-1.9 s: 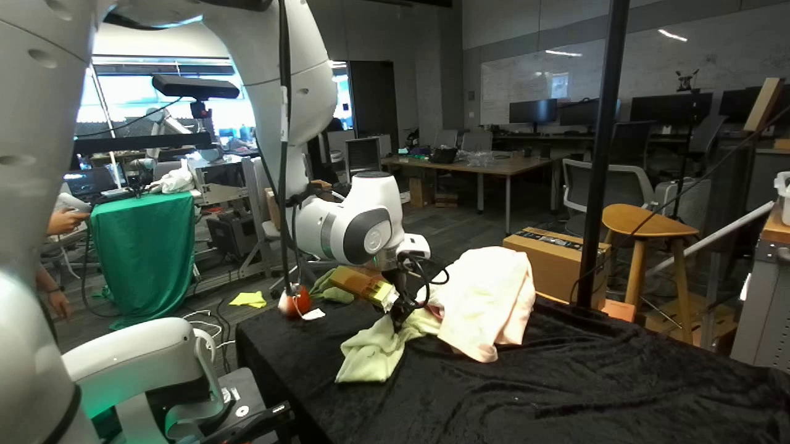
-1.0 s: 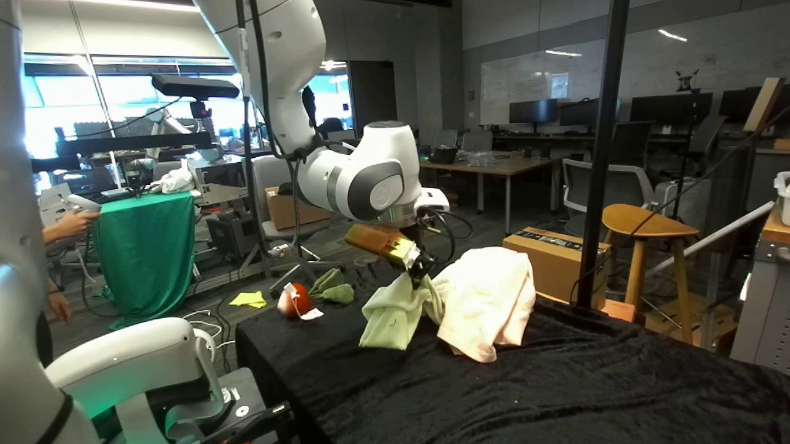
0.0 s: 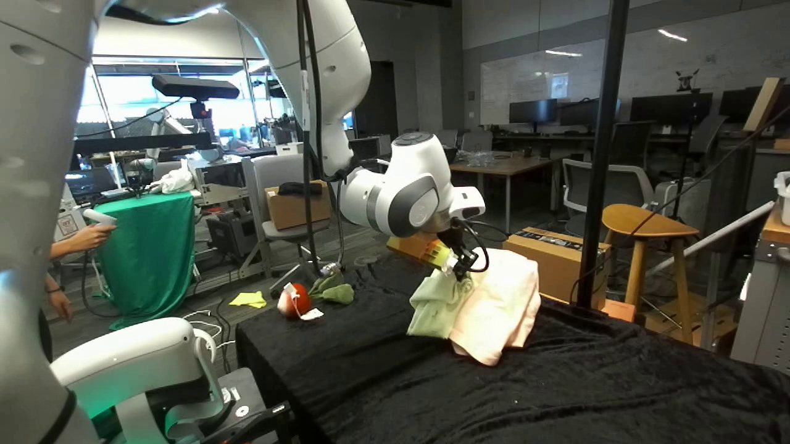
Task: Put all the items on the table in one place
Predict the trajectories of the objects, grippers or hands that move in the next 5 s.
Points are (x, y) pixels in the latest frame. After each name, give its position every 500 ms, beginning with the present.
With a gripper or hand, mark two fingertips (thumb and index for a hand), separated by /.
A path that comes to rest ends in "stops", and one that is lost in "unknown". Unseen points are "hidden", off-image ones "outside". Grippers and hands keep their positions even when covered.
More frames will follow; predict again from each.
human hand on the left: (72, 308)/(70, 323) (72, 308)/(70, 323) (73, 307)/(71, 322) (75, 303)/(73, 318) outside outside outside outside (48, 290)/(46, 303) stops
human hand on the right: (100, 226)/(116, 228) (95, 218)/(111, 220) (86, 202)/(104, 204) (69, 189)/(88, 193) (49, 197)/(67, 201) (45, 199)/(63, 202) (56, 193)/(75, 196) (66, 190)/(85, 194) (73, 189)/(93, 192) stops
gripper: (459, 276)/(455, 275) (463, 285)/(459, 284) (465, 284)/(453, 279) (452, 264)/(421, 254) (432, 272)/(399, 259) (397, 315)/(363, 300) (351, 320)/(319, 304) (318, 297)/(291, 280) (305, 296)/(281, 279) (294, 298)/(270, 281) (293, 297)/(269, 280)

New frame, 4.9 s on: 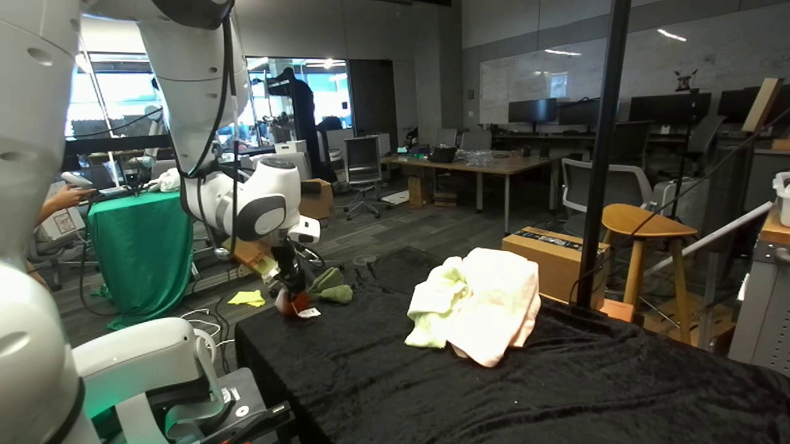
red plush radish with green leaves: (312, 295) (312, 295) (312, 296) (312, 295) (312, 293) (327, 278) (359, 264) (405, 253) (452, 241) (467, 245) (461, 259)
human hand on the right: (78, 187)/(96, 191) (77, 190)/(96, 194) (76, 191)/(93, 195) (75, 190)/(90, 194) (72, 181)/(85, 183) (70, 175)/(86, 178) (73, 179)/(92, 182) (81, 190)/(99, 194) (88, 201)/(107, 205) (98, 212)/(116, 216) (108, 222)/(126, 226)
gripper: (292, 297)/(269, 280) (296, 298)/(273, 282) (303, 302)/(280, 286) (303, 303)/(289, 293) (299, 297)/(294, 293) (307, 274)/(303, 270) (351, 252)/(346, 249) (408, 226)/(402, 223) (446, 221)/(440, 218) (469, 252)/(462, 250) (450, 265)/(442, 263)

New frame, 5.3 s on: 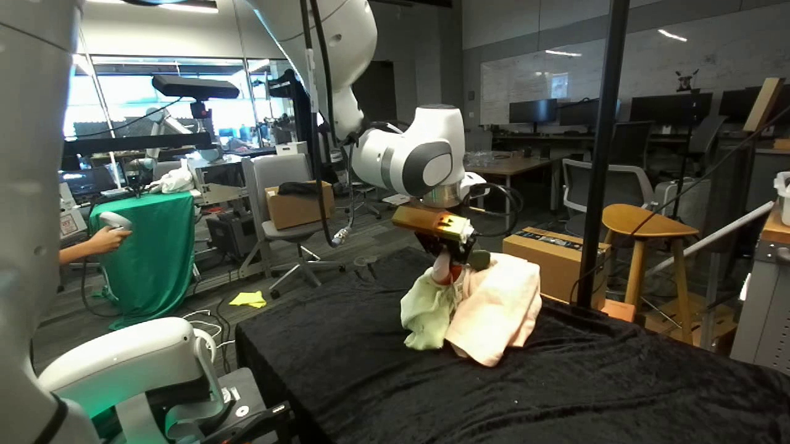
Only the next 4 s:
human hand on the left: outside outside outside (58, 305)/(55, 318) (63, 304)/(60, 318) (70, 301)/(66, 315) stops
human hand on the right: (114, 227)/(131, 232) (107, 221)/(128, 224) (98, 212)/(122, 214) (77, 190)/(100, 194) (56, 173)/(72, 176) outside outside outside outside
gripper: (450, 269)/(442, 267) (464, 291)/(456, 289) (462, 289)/(447, 285) (468, 268)/(433, 260) (462, 255)/(425, 246) (416, 247)/(376, 233) (369, 253)/(328, 235) (353, 253)/(312, 232) (359, 240)/(316, 219)

